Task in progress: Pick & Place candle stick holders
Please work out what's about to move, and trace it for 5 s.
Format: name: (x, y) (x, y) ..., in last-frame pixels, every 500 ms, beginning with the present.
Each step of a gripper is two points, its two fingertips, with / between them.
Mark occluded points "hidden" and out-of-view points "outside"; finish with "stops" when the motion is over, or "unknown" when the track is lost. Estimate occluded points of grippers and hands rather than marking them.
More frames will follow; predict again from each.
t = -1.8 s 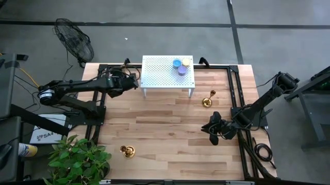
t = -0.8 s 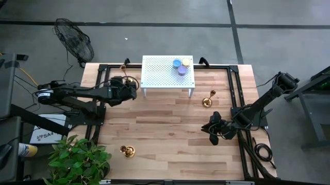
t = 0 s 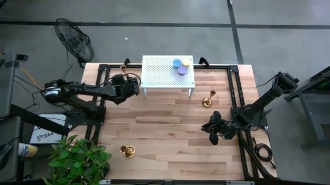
tall gold candlestick holder: (127, 77) (127, 77) (126, 77) (126, 77) (126, 76) (127, 73) (128, 67) (130, 61) (137, 58) (143, 55) (147, 55)
robot's left gripper: (119, 75)/(127, 74) (121, 72)/(126, 71) (122, 71)/(124, 71) (123, 72)/(124, 72) (124, 72)/(125, 72) (127, 69)/(128, 69) (127, 62)/(127, 62) (127, 55)/(127, 55) (135, 52)/(136, 52) (142, 50)/(142, 50) (143, 48)/(143, 48)

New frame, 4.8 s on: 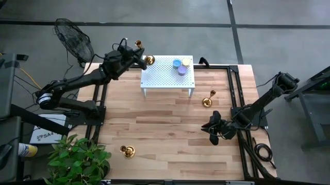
robot's left gripper: (143, 48)/(143, 48) (147, 51)/(147, 51) (150, 46)/(151, 46) (148, 47)/(148, 47) (148, 48)/(149, 48) (148, 48)/(149, 48) (148, 48)/(150, 49) (146, 47)/(152, 50) (140, 56)/(146, 60) (142, 73)/(147, 79) (138, 92)/(142, 99)
robot's right gripper: (201, 129)/(201, 127) (200, 127)/(200, 125) (199, 127)/(199, 125) (199, 127)/(199, 125) (199, 127)/(199, 125) (199, 127)/(199, 125) (199, 128)/(199, 125) (199, 128)/(200, 126) (201, 129)/(202, 127) (208, 127)/(209, 126) (210, 121)/(211, 119)

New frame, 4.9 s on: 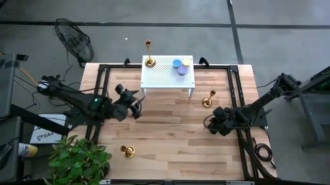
medium gold candlestick holder: (208, 100) (208, 100) (208, 100) (208, 100) (208, 99) (207, 98) (206, 94) (201, 81) (176, 67) (168, 65) (160, 62)
robot's left gripper: (139, 90)/(144, 96) (132, 95)/(137, 102) stops
robot's right gripper: (210, 120)/(211, 119) (213, 116)/(216, 114) (209, 104)/(215, 100) (206, 97)/(213, 94) (207, 95)/(210, 93) (209, 93)/(209, 93) (204, 90)/(204, 90) (199, 78)/(200, 77) (174, 65)/(175, 65) (157, 59)/(157, 59) (156, 59)/(156, 59)

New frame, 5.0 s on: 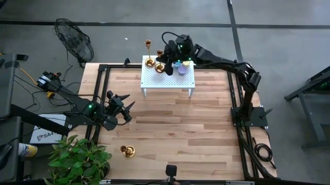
robot's left gripper: (130, 95)/(135, 101) (130, 95)/(135, 101) (130, 95)/(135, 101) (130, 95)/(135, 101) (130, 95)/(135, 101) (130, 95)/(135, 101) (130, 95)/(135, 101) (130, 95)/(135, 101) (131, 97)/(135, 104) (127, 115)/(127, 123) (119, 130)/(117, 136)
robot's right gripper: (156, 59)/(156, 59) (156, 60)/(156, 60) (156, 59)/(156, 59) (157, 57)/(157, 57) (156, 59)/(156, 58) (156, 60)/(157, 59) (157, 60)/(158, 56) (169, 65)/(171, 60) (182, 74)/(184, 68) (195, 96)/(197, 90) (200, 106)/(201, 100)

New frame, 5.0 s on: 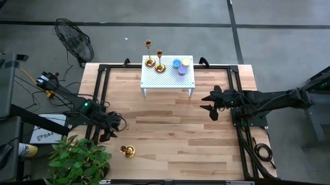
short gold candlestick holder: (128, 151) (128, 151) (128, 151) (128, 151) (129, 150) (133, 144) (140, 130) (148, 111) (149, 86) (148, 73) (149, 69)
robot's left gripper: (119, 130)/(117, 136) (124, 139)/(121, 146) (128, 146)/(125, 153) (130, 146)/(127, 154) (129, 149)/(128, 150) (133, 144)/(133, 145) (137, 131)/(137, 131) (149, 111)/(149, 111) (150, 83)/(150, 83) (147, 68)/(147, 68) (151, 64)/(151, 64)

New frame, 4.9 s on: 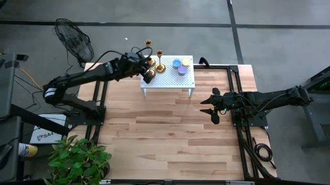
robot's left gripper: (149, 64)/(150, 64) (149, 63)/(150, 64) (152, 64)/(153, 64) (152, 65)/(152, 65) (151, 66)/(153, 68) (144, 68)/(146, 69) (147, 79)/(148, 81) (146, 94)/(147, 96) (141, 99)/(141, 101) (138, 99)/(139, 101) (137, 99)/(138, 101)

